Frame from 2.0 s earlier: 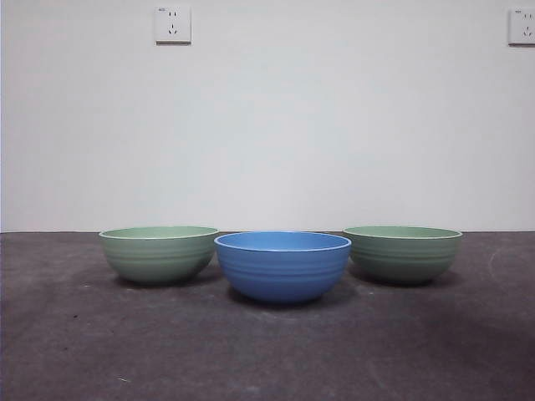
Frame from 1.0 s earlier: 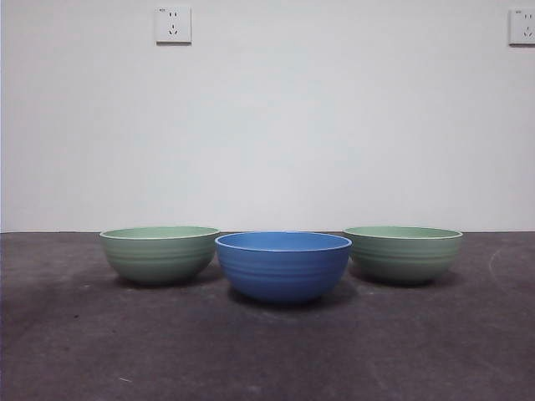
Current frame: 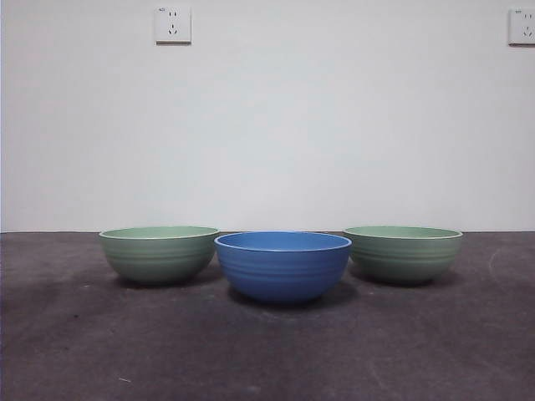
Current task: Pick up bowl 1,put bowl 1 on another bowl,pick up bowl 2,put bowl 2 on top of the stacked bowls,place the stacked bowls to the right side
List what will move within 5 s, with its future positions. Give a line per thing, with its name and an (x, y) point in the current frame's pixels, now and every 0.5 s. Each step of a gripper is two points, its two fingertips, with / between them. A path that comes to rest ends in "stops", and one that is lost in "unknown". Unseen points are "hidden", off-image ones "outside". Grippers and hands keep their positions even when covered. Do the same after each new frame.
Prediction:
green ribbed bowl: (403, 255) (403, 255) (403, 255) (403, 255) (404, 250) (388, 228) (316, 206) (286, 227) (283, 248) stops
left gripper: outside outside outside outside outside outside outside outside (7, 88)/(58, 24) (58, 202)/(123, 180) (84, 252)/(147, 237)
right gripper: outside (473, 53)/(533, 84) (439, 158)/(517, 191) (430, 217)/(495, 244) (443, 239)/(468, 253) (432, 228)/(443, 234) (364, 202)/(375, 206) (332, 215)/(345, 217) (322, 221)/(346, 225) (330, 0)/(395, 10) outside

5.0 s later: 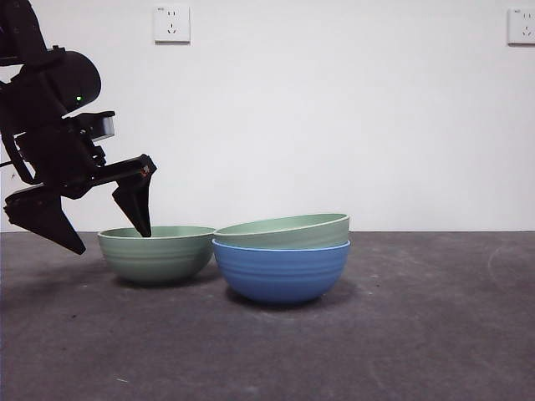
green ribbed bowl: (283, 248) (283, 248) (283, 248) (283, 249) (280, 247) (281, 248) (283, 249) (283, 249) (286, 238) (298, 203) (365, 198)
green ribbed bowl: (158, 255) (160, 248) (204, 188) (264, 190) (280, 218) (280, 231) (281, 235) (281, 235) (285, 223) (298, 186) (365, 181)
blue ribbed bowl: (283, 268) (283, 268) (283, 268) (283, 268) (280, 267) (281, 268) (283, 268) (283, 268) (286, 256) (297, 219) (364, 210)
left gripper: (83, 252)/(148, 237) (103, 243)/(129, 237) (149, 184)/(161, 179) (208, 183)/(221, 178) (226, 212)/(252, 207) (222, 194)/(259, 186) (212, 117)/(252, 102) outside outside outside outside
right gripper: outside outside outside outside outside outside (377, 62)/(437, 93) (317, 207)/(371, 234) (326, 231)/(353, 252) (339, 198)/(361, 214) (406, 191)/(425, 203)

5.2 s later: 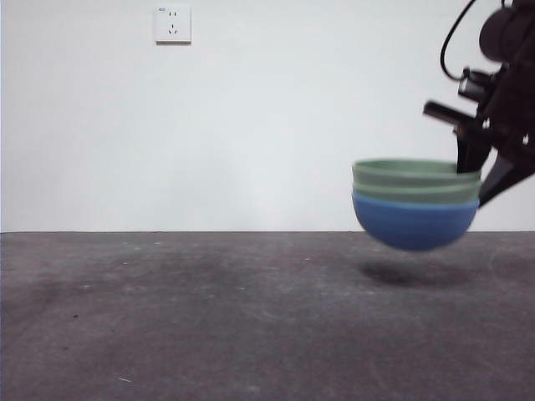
green ribbed bowl: (416, 207) (421, 245) stops
green ribbed bowl: (416, 190) (420, 229) stops
blue ribbed bowl: (415, 218) (421, 258) stops
right gripper: (457, 198)/(476, 208) (462, 238)/(483, 246) (453, 224)/(492, 238) (459, 142)/(513, 162) (483, 41)/(533, 63) outside outside outside outside outside outside

